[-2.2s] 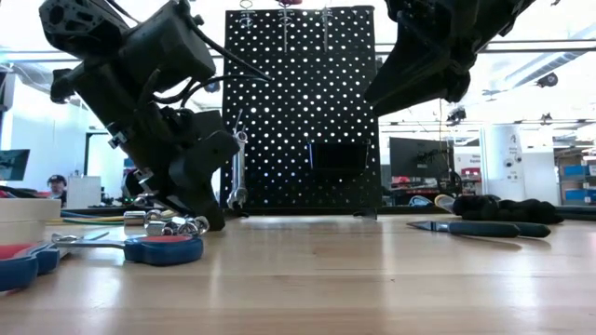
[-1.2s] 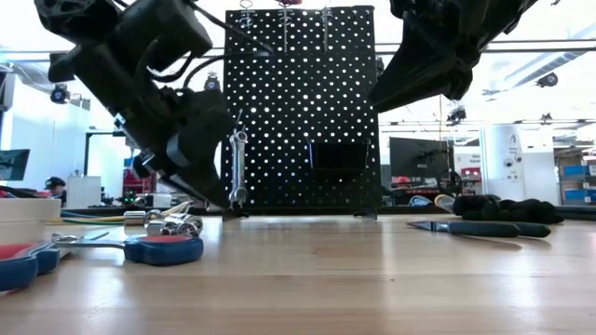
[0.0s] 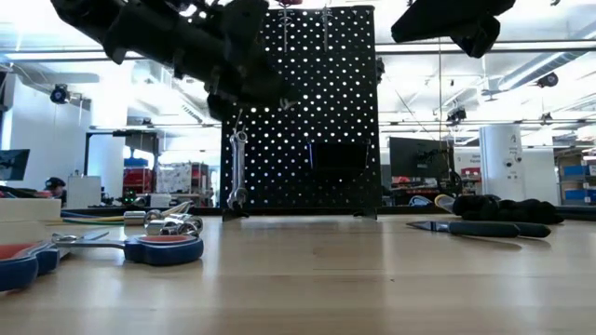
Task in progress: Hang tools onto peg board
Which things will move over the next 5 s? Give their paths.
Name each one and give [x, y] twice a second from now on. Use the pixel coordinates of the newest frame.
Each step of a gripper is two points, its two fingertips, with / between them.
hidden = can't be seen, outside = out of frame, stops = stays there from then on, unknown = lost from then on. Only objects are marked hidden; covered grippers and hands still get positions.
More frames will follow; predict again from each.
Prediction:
chrome socket: [286, 102] [295, 88] [301, 91] [327, 101] [324, 107] hidden hidden hidden hidden hidden hidden
robot's left gripper: [297, 101]/[299, 98] [304, 80]/[307, 77] [305, 84]/[308, 81] [335, 95]/[338, 92] [330, 104]/[335, 101] [327, 109]/[338, 101] [333, 99]/[344, 87] [273, 105]/[278, 89] [202, 144]/[201, 129] [170, 199]/[171, 192] [162, 220]/[164, 211]
robot's right gripper: [395, 34]/[395, 38] [394, 30]/[395, 32] [396, 26]/[396, 27] [399, 32]/[400, 33] [402, 38]/[403, 39] [403, 39]/[403, 40] [415, 67]/[416, 69] [409, 47]/[406, 62] [339, 83]/[343, 103] [219, 157]/[243, 172] [192, 207]/[221, 209]

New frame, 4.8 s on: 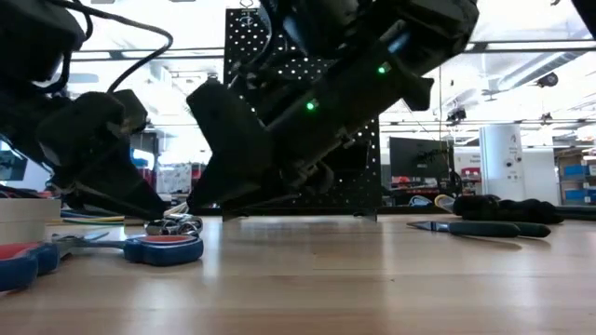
long chrome socket: [184, 222] [194, 222] [204, 221] [213, 221] [212, 221] [207, 221] [206, 221] [227, 169] [281, 105] [332, 95] [341, 112]
long chrome socket: [187, 229] [189, 229] [191, 229] [193, 229] [207, 230] [220, 230] [229, 230] [236, 229] [248, 229] [267, 228] [283, 228]
wide chrome socket: [170, 227] [172, 227] [174, 226] [177, 226] [188, 226] [183, 226] [173, 226] [175, 226] [183, 226] [190, 226] [195, 226]
robot's left gripper: [158, 221]/[160, 214] [176, 213]/[179, 203] [207, 214]/[211, 205] [216, 160]/[224, 148] [198, 182]/[206, 172] [193, 194]/[200, 183] [192, 193]/[200, 183] [192, 139]/[197, 125] [183, 95]/[185, 79] stops
robot's right gripper: [196, 200]/[225, 204] [209, 222]/[235, 220] [209, 216]/[235, 216] [224, 221]/[247, 221] [236, 232]/[247, 230] [229, 228]/[237, 226] [231, 229]/[234, 228] [247, 174]/[249, 174] [309, 101]/[311, 101] [356, 91]/[358, 91] [358, 120]/[361, 120]

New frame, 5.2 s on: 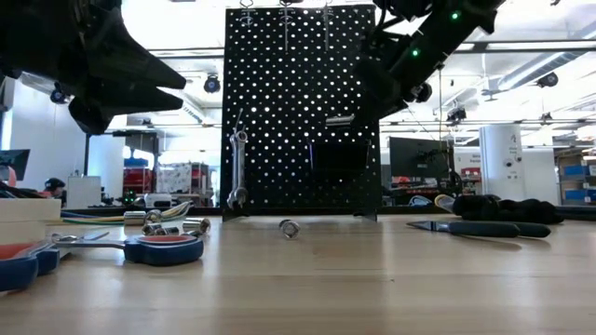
long chrome socket: [290, 228] [301, 228] [320, 228] [337, 228] [351, 228] [367, 227] [381, 227] [390, 227] [399, 226] [410, 226] [422, 226]
short chrome socket: [153, 230] [153, 230] [153, 230] [153, 230] [153, 230] [154, 230] [164, 221] [183, 200] [201, 179] [254, 140] [316, 99]
robot's left gripper: [181, 102]/[183, 84] [178, 112]/[179, 94] [146, 162]/[142, 151] [139, 197]/[133, 198] [142, 234]/[133, 244] [152, 238]/[141, 247] [154, 245]/[149, 248] [155, 243]/[154, 244] [170, 217]/[170, 217] [284, 109]/[285, 108] [319, 109]/[320, 108]
robot's right gripper: [357, 125]/[360, 125] [345, 118]/[358, 118] [349, 104]/[359, 109] [361, 88]/[365, 97] [370, 87]/[368, 99] [371, 88]/[369, 100] [375, 89]/[371, 101] [377, 93]/[374, 104] [391, 99]/[387, 109] [447, 165]/[441, 169] [456, 187]/[452, 190]

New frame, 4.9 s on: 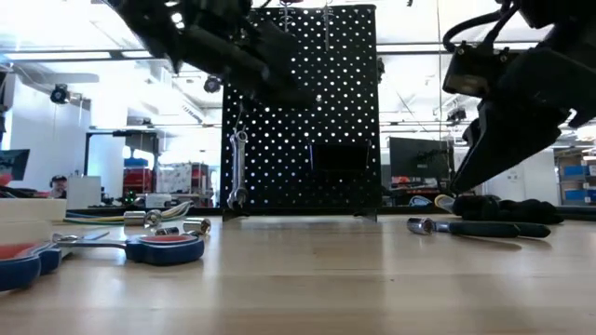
long chrome socket: [420, 226] [431, 225] [434, 225] [426, 226] [419, 226] [415, 226] [420, 226] [416, 207] [366, 127] hidden hidden
dark-handled pliers: [481, 229] [481, 229] [481, 229] [476, 229] [471, 228] stops
robot's left gripper: [313, 104]/[314, 103] [326, 127]/[332, 124] [290, 104]/[301, 94] [231, 111]/[235, 94] [211, 128]/[213, 114] [213, 139]/[216, 125] [202, 139]/[201, 124] [203, 137]/[203, 121] [205, 133]/[204, 116] [207, 129]/[207, 112] [201, 140]/[202, 122]
robot's right gripper: [457, 188]/[453, 191] [466, 184]/[462, 192] [454, 177]/[457, 188] [428, 213]/[437, 220] [404, 221]/[416, 227] [399, 243]/[408, 243] [411, 233]/[414, 233] [401, 209]/[402, 209] [353, 119]/[355, 121] [327, 100]/[329, 101] [322, 114]/[334, 118]

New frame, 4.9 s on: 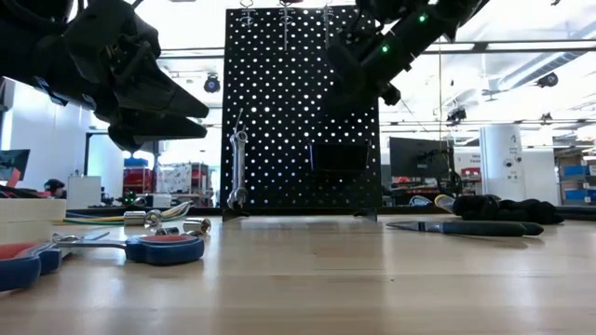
wide chrome socket: [197, 226] [197, 226] [197, 226] [198, 226] [197, 226] hidden hidden hidden hidden hidden [311, 110]
robot's left gripper: [205, 132]/[206, 114] [180, 180]/[185, 166] [182, 224]/[191, 221] [207, 203]/[227, 202] [177, 228]/[212, 232] [188, 234]/[222, 238] [201, 234]/[211, 238] [212, 209]/[222, 213] [231, 149]/[238, 149] [306, 105]/[313, 100] [311, 109]/[321, 103]
robot's right gripper: [322, 113]/[333, 116] [316, 102]/[328, 108] [319, 94]/[330, 103] [331, 81]/[341, 91] [351, 90]/[361, 97] [353, 89]/[363, 95] [356, 90]/[365, 96] [387, 88]/[393, 93] [404, 62]/[409, 69] [414, 75]/[420, 81] [433, 110]/[440, 115]

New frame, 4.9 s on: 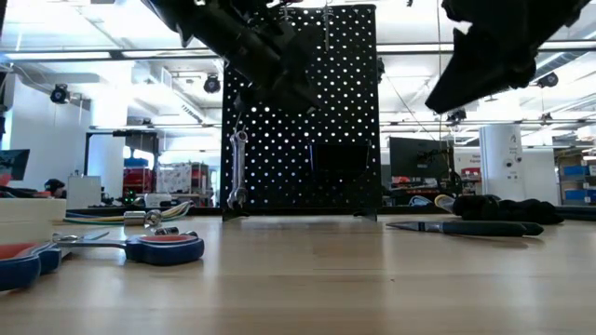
small chrome socket: [168, 233] [168, 233] [168, 233] [168, 233] [165, 233] [169, 226] [203, 196] [267, 144] [318, 105] hidden hidden
robot's left gripper: [311, 110]/[319, 105] [314, 106]/[326, 98] [269, 126]/[280, 117] [191, 190]/[204, 175] [171, 216]/[184, 211] [156, 234]/[167, 235] [168, 227]/[169, 228] [280, 133]/[282, 133] [323, 107]/[324, 107] [323, 119]/[327, 118] [316, 119]/[332, 115]
robot's right gripper: [430, 105]/[437, 110] [433, 111]/[441, 117] [399, 89]/[397, 102] [359, 60]/[357, 78] [361, 61]/[359, 78] [362, 63]/[361, 81] [363, 65]/[362, 82] [397, 56]/[395, 72] [427, 71]/[426, 84] stops

